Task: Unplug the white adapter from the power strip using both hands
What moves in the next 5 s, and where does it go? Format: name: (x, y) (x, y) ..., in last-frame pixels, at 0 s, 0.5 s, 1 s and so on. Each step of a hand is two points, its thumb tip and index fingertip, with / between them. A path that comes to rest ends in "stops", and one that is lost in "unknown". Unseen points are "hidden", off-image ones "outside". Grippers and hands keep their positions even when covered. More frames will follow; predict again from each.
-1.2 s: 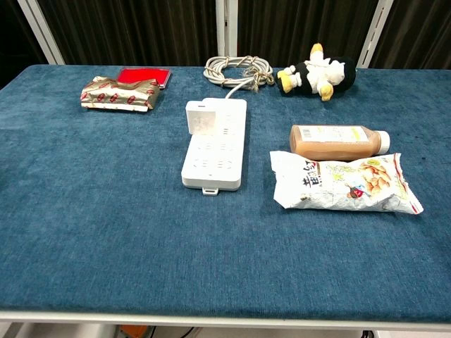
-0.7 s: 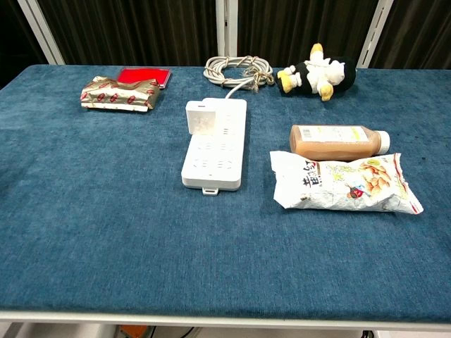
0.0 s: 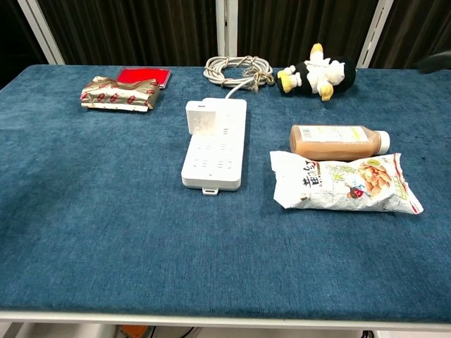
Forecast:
white adapter: (202, 118) (202, 118) (202, 118) (202, 118) (202, 118) (201, 118) (200, 118) (199, 116) (198, 114) (192, 90) (156, 112)
left robot hand: outside (113, 89)/(166, 17) (188, 103)/(228, 65) (193, 124)/(228, 95) (197, 131)/(223, 110) (203, 131)/(219, 117) (205, 130)/(218, 116) (205, 126)/(217, 112) (204, 122)/(215, 107) (198, 97)/(209, 80) (143, 112)/(158, 90)
right robot hand: (450, 130)/(416, 68) (317, 176)/(260, 119) (269, 195)/(215, 145) (259, 204)/(210, 154) (255, 205)/(208, 155) (253, 204)/(207, 156) (252, 205)/(206, 157) (253, 206)/(207, 159) (254, 208)/(208, 160) (256, 201)/(210, 151) (285, 161)/(239, 101)

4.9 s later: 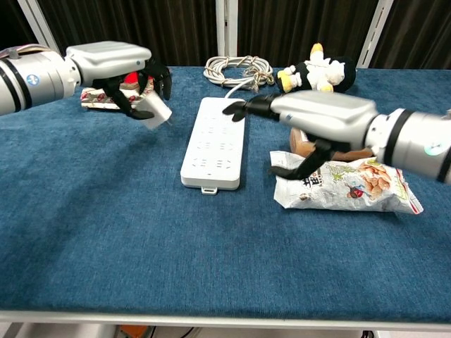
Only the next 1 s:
white adapter: (153, 110) (173, 130) (173, 130)
left robot hand: (154, 115)/(167, 99) (76, 89)/(100, 34) outside
right robot hand: (270, 170)/(223, 112) (381, 103)/(342, 31) outside

